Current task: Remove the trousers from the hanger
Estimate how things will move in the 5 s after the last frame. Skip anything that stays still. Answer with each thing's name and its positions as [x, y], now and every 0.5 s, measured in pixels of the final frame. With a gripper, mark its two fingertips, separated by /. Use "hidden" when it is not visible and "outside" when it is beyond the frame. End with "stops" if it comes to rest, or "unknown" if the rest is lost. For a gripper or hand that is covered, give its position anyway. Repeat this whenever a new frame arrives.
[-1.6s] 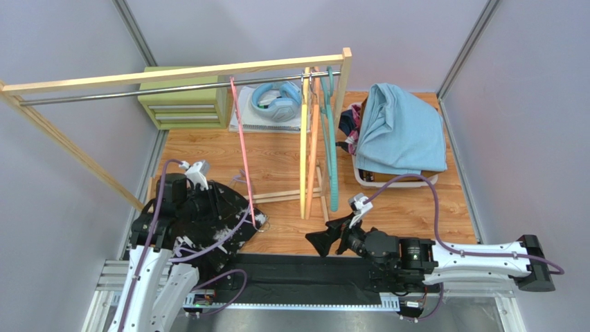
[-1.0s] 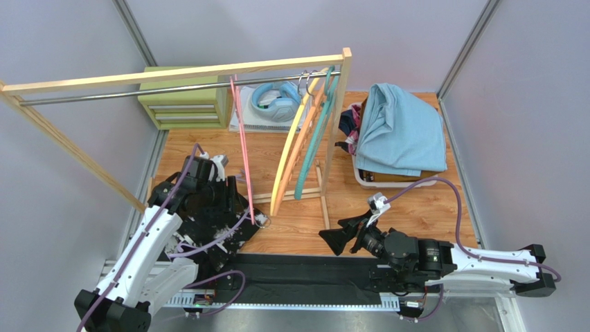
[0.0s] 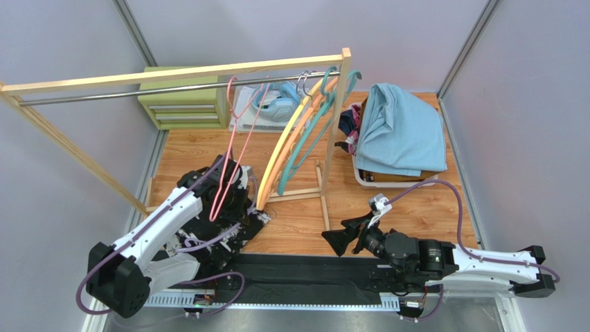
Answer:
black and white patterned trousers: [212, 219] [214, 219] [216, 220] [218, 221] [218, 221] [218, 220] [231, 215] [240, 217] [238, 214] [240, 202] [247, 185]
purple hanger: [230, 221] [231, 215] [232, 210] [233, 204] [231, 204] [229, 210] [225, 212] [225, 215] [224, 213] [221, 204] [223, 187]
pink hanger: [236, 149] [231, 152] [227, 155] [222, 158] [222, 158] [224, 156] [215, 154] stops
yellow hanger: [285, 140] [287, 140] [289, 141] [290, 142] [292, 142] [294, 143] [298, 142] [311, 138] [316, 132] [309, 130] [309, 130]
orange hanger: [291, 140] [293, 140] [296, 141] [298, 142] [299, 142] [300, 142] [306, 141] [320, 136] [323, 127] [315, 123] [315, 123]
teal hanger: [314, 132] [315, 133] [316, 135] [316, 137] [316, 137] [314, 136] [318, 135] [331, 132] [339, 128] [332, 124] [333, 124]
robot's left gripper: [248, 222]/[248, 222] [249, 198]/[249, 198] [250, 181]/[250, 181] [246, 178]/[246, 178] [245, 179]/[245, 179] [242, 183]/[242, 183] [230, 187]/[230, 187] [229, 191]/[229, 191] [228, 189]/[228, 189] [226, 181]/[226, 181] [230, 179]/[230, 179]
robot's right gripper: [323, 234]/[340, 225] [299, 235]/[318, 219] [254, 242]/[273, 219] [230, 254]/[247, 226] [219, 242]/[240, 216] [237, 222]/[238, 221] [266, 216]/[266, 216] [280, 216]/[280, 216] [261, 211]/[261, 211] [265, 199]/[265, 199] [264, 179]/[264, 179]

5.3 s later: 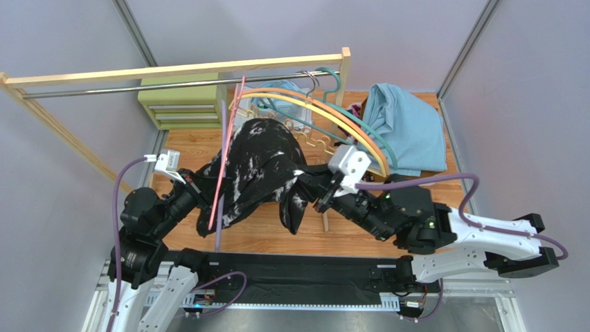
black and white patterned trousers: [259, 173] [314, 193] [359, 264] [358, 251] [362, 229] [380, 202] [399, 174] [412, 140] [418, 121] [410, 127] [410, 129]
pink hanger: [228, 151] [228, 147] [234, 144] [237, 143] stops
robot's left gripper: [231, 177]/[231, 177] [232, 178]/[232, 178] [232, 180]/[232, 180] [232, 182]/[232, 182] [232, 183]/[232, 183] [231, 187]/[231, 187] [231, 188]/[231, 188] [232, 187]/[232, 187] [236, 188]/[236, 188] stops
robot's right gripper: [286, 170]/[286, 170] [335, 169]/[335, 169] [372, 227]/[372, 227] [376, 204]/[376, 204] [392, 182]/[392, 182] [400, 169]/[400, 169] [429, 134]/[429, 135] [454, 95]/[454, 95] [458, 45]/[458, 45] [423, 75]/[423, 75] [430, 74]/[448, 93]

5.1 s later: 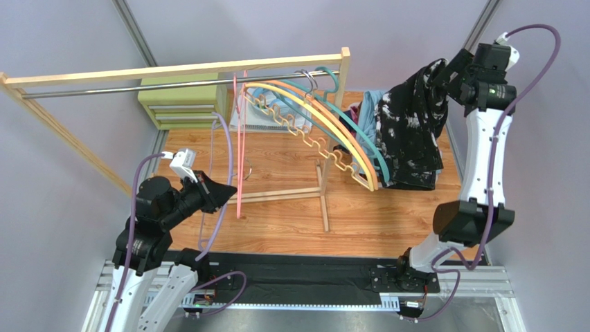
purple hanger: [219, 184] [218, 184] [218, 186] [218, 187] [211, 196] [218, 197] [225, 197] [207, 180] [231, 181] [257, 180] [268, 153]
pink hanger: [241, 143] [236, 143] [235, 143] [233, 143] [225, 144] [226, 146] [227, 147] [214, 150] [223, 150] [226, 146] [235, 146]
robot's left gripper: [236, 187]/[236, 187] [236, 187]/[236, 187] [236, 188]/[236, 188] [235, 188]/[235, 188] [227, 190]/[227, 190] [227, 187]/[227, 187] [235, 186]/[235, 186] [229, 180]/[229, 180] [234, 199]/[236, 191] [221, 208]/[227, 205] [216, 212]/[224, 213]
robot's right gripper: [441, 79]/[463, 99] [437, 111]/[462, 131] [382, 193]/[401, 205] [319, 256]/[337, 254] [264, 286]/[282, 267] [226, 279]/[244, 251] [219, 270]/[235, 246] [236, 241]/[237, 240] [263, 240]/[264, 240] [290, 237]/[291, 237] [291, 219]/[293, 218]

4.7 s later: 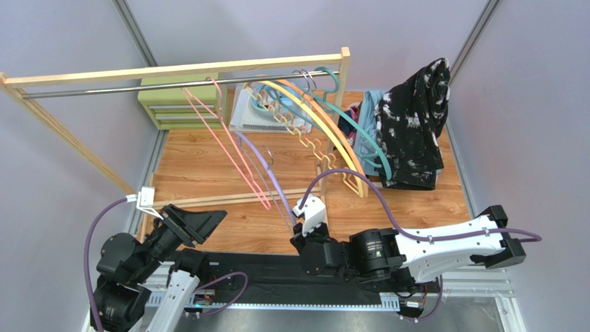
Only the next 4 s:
purple hanger: [265, 179] [268, 138] [262, 109] [255, 106] [257, 119] [268, 135] [269, 134] [273, 138] [266, 134]
robot's left gripper: [218, 210]/[225, 209] [216, 214]/[224, 215] [216, 216]/[225, 218] [214, 221]/[222, 226] [217, 237]/[225, 248] [227, 240]/[235, 254] [255, 216]/[259, 222] [261, 207]/[260, 215] [261, 208]/[259, 217]
robot's right gripper: [293, 239]/[294, 238] [289, 206]/[291, 205] [279, 180]/[281, 179] [272, 174]/[273, 173] [259, 204]/[287, 189] [291, 259]/[311, 237] [319, 249]/[334, 237] [338, 222]/[348, 228] [334, 229]/[340, 237]

